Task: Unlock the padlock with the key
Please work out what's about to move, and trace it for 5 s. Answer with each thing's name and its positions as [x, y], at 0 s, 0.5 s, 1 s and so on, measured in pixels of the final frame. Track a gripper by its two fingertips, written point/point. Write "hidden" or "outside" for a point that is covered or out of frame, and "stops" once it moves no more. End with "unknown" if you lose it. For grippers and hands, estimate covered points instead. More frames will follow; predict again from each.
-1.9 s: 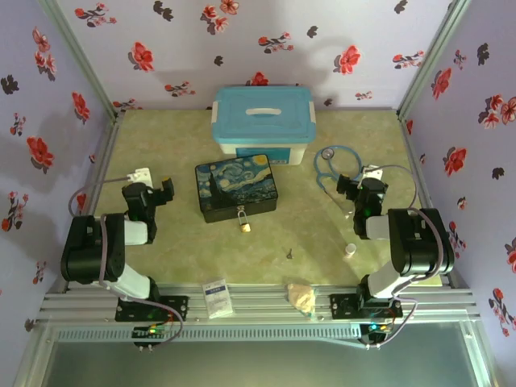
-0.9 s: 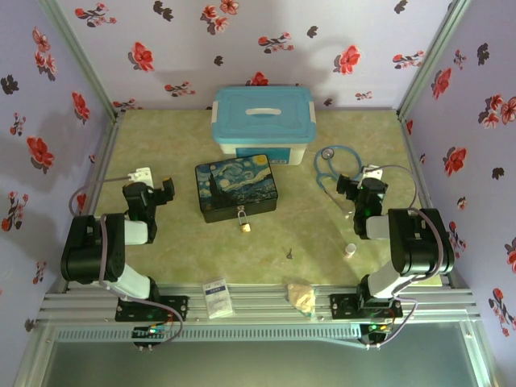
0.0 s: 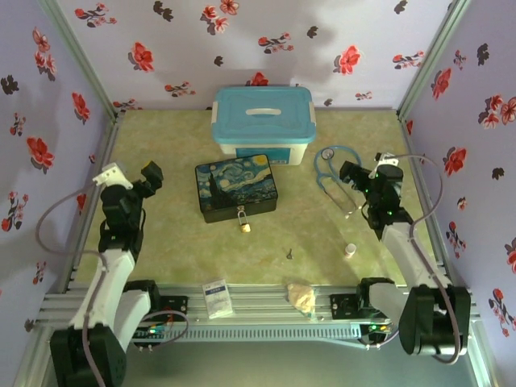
small metal key: [289, 254] [289, 254] hidden hidden hidden hidden hidden [276, 230] [261, 220] [261, 225] [264, 229]
robot's left gripper: [124, 175]/[150, 162] [189, 209]/[210, 204] [224, 234]/[247, 235] [227, 233]/[250, 232] [227, 233]/[250, 232] [231, 232]/[254, 231] [254, 230]/[273, 232] [263, 233]/[266, 218] [262, 227]/[256, 210] [258, 223]/[254, 213] [260, 225]/[258, 217]
robot's right gripper: [349, 164]/[375, 173] [298, 222]/[320, 222] [283, 254]/[302, 250] [284, 253]/[293, 252] [286, 257]/[291, 256] [299, 256]/[299, 256] [289, 248]/[289, 248] [274, 224]/[275, 224] [262, 219]/[262, 219] [263, 225]/[263, 225] [269, 225]/[269, 225]

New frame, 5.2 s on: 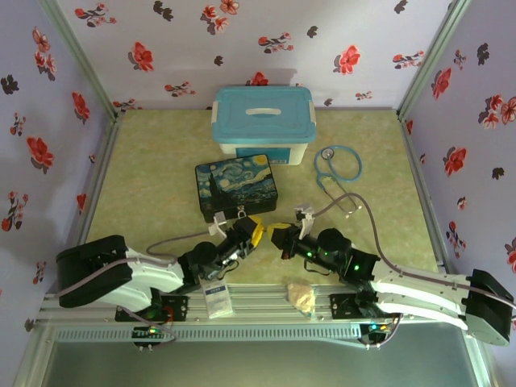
small metal key: [265, 230] [266, 230] [265, 229] [264, 231] [267, 229] [268, 229] [270, 224] [279, 222] [280, 225] stops
robot's left gripper: [262, 226]/[261, 219] [267, 230]/[266, 219] [269, 232]/[267, 215] [269, 229]/[268, 219] [268, 224]/[268, 222] [269, 224]/[269, 224] [273, 211]/[273, 211] [281, 210]/[281, 210] [283, 214]/[283, 214] stops
robot's right gripper: [270, 226]/[270, 226] [270, 227]/[270, 227] [268, 226]/[268, 226] [264, 230]/[264, 230] [268, 228]/[268, 228] [273, 230]/[274, 230] [283, 230]/[291, 225] [282, 234]/[283, 227] [281, 231]/[282, 226] stops

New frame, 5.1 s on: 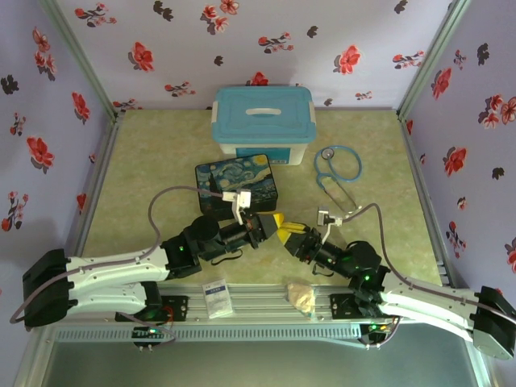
small metal key: [281, 227] [278, 226] [276, 226] [273, 225] [268, 223] [265, 219] [266, 218] [268, 219] [270, 222] stops
robot's left gripper: [283, 216]/[283, 216] [282, 216]/[282, 216] [270, 213]/[278, 215] [271, 215]/[273, 215] [269, 214]/[269, 214] [265, 210]/[265, 210] [267, 210]/[267, 210] [268, 212]/[268, 212] [239, 206]/[252, 205] [228, 229]/[246, 227] [238, 224]/[252, 224]
robot's right gripper: [279, 229]/[280, 225] [276, 226]/[277, 225] [277, 225]/[277, 225] [271, 225]/[271, 225] [269, 225]/[272, 220] [269, 222]/[270, 218] [268, 220]/[269, 218] [271, 221]/[271, 220] [275, 223]/[275, 223] stops

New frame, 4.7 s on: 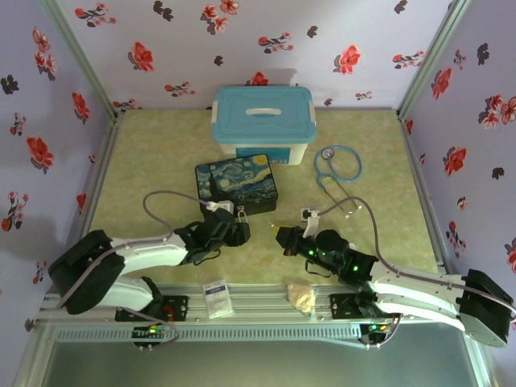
small metal key: [271, 224] [273, 224] [272, 226] [271, 229] [269, 232] [259, 234] [254, 234] [254, 232] [254, 229] [255, 226] [255, 225]
robot's left gripper: [230, 229]/[246, 228] [240, 225]/[251, 225] [246, 225]/[251, 225] [249, 225]/[254, 224] [249, 228]/[251, 227] [246, 228]/[248, 227] [246, 227]/[248, 226] [246, 225]/[248, 224] [248, 222]/[250, 221] [250, 220]/[251, 218] [250, 217]/[251, 216]
robot's right gripper: [276, 227]/[276, 227] [278, 225]/[278, 225] [278, 229]/[278, 229] [273, 232]/[273, 232] [273, 233]/[273, 233] [257, 235]/[257, 235] [255, 236]/[255, 236] [255, 233]/[255, 233] [259, 229]/[259, 229] [258, 228]/[258, 228] [258, 224]/[258, 224]

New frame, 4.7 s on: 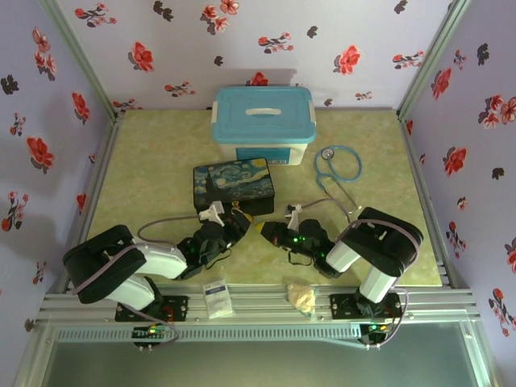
brass padlock: [244, 215] [244, 215] [244, 215] [244, 215] [244, 215] [243, 216] [245, 218] [247, 220] [249, 221] stops
robot's left gripper: [250, 219]/[251, 218] [251, 216]/[252, 215] [251, 221]/[252, 219] [250, 221]/[251, 220] [251, 219]/[252, 218] [251, 221]/[252, 219] [252, 223]/[253, 222] [254, 223]/[255, 222] [256, 225]/[257, 224] stops

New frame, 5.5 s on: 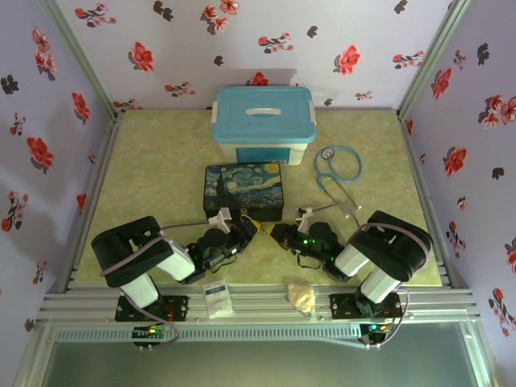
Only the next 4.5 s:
robot's right gripper: [267, 229]/[267, 229] [266, 228]/[266, 228] [267, 222]/[267, 222] [264, 221]/[264, 221] [264, 222]/[264, 222] [267, 226]/[271, 229] [277, 238]/[286, 235] [266, 244]/[274, 235] [264, 240]/[269, 233] [262, 238]/[264, 235]

